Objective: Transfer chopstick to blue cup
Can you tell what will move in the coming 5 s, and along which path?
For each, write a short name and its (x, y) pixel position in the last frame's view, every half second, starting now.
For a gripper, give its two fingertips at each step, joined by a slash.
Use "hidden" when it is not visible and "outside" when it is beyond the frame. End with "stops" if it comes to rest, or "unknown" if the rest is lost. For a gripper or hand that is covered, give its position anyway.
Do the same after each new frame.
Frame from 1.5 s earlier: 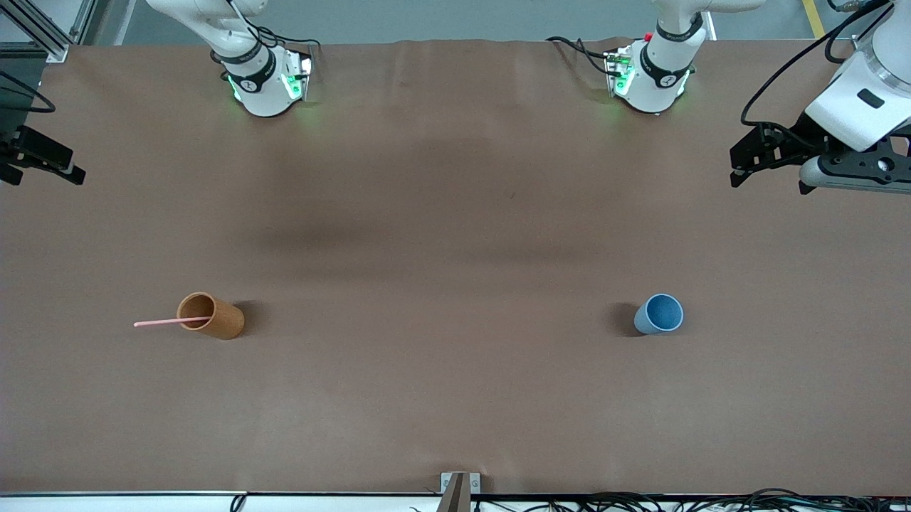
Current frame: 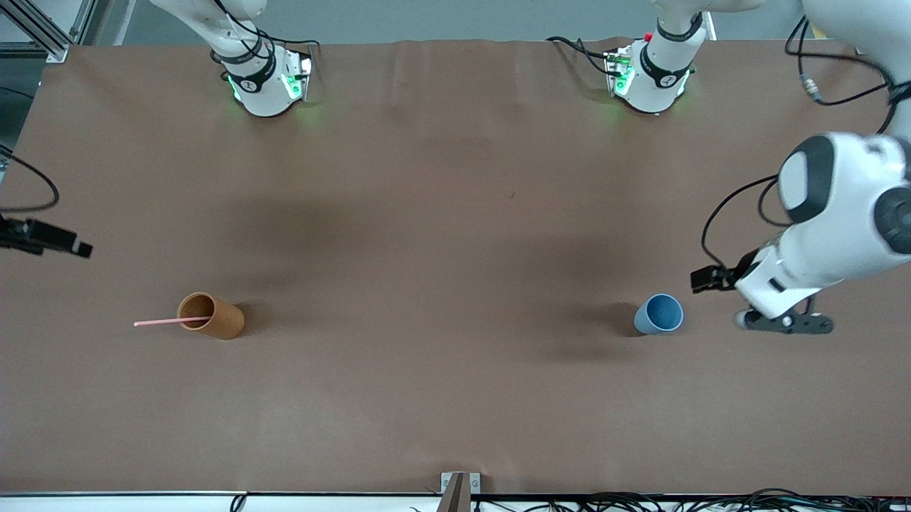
pink chopstick: (182, 320) (182, 320) (182, 320) (182, 320) (182, 318) (182, 317) (183, 319) (189, 316) (223, 288) (261, 260) (403, 249)
blue cup: (659, 314) (659, 314) (659, 314) (640, 309) (573, 289) (512, 269) (487, 275) stops
robot's left gripper: (696, 290)/(744, 293) (667, 314)/(709, 317) (664, 316)/(691, 317) (673, 318)/(675, 318) (605, 295)/(607, 295) (523, 265)/(525, 264) (500, 269)/(502, 268) (496, 272)/(504, 269) (493, 284)/(529, 274) (585, 286)/(634, 281) (706, 249)/(763, 256)
robot's right gripper: (45, 251)/(89, 253) (103, 308)/(135, 314) (133, 330)/(152, 335) (146, 329)/(155, 332) (145, 322)/(152, 325) (144, 323)/(150, 326) (147, 322)/(152, 325) (141, 326)/(143, 328) (99, 282)/(104, 283) (222, 247)/(228, 247) (413, 223)/(418, 224)

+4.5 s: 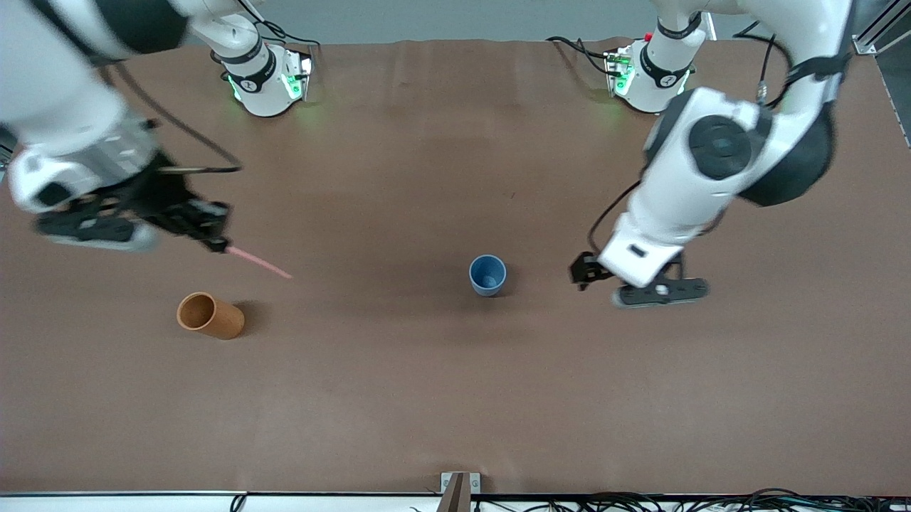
pink chopstick: (256, 260) (401, 249) (472, 261) (484, 265) (487, 272) (481, 276) (476, 280) stops
robot's left gripper: (583, 286)/(631, 281) (705, 251)/(762, 257) (730, 172)/(794, 180) (736, 173)/(799, 181) (743, 175)/(807, 182) (743, 176)/(807, 183) (745, 176)/(809, 183) (745, 176)/(809, 183) (743, 176)/(806, 183) (751, 177)/(814, 183) (751, 177)/(814, 183)
robot's right gripper: (218, 247)/(224, 248) (411, 223)/(416, 223) (461, 243)/(466, 243) (475, 246)/(480, 246) (474, 262)/(491, 263) (417, 254)/(466, 262) (227, 235)/(280, 251) (86, 191)/(139, 206) (16, 178)/(77, 186) (8, 166)/(71, 172) (21, 169)/(83, 173)

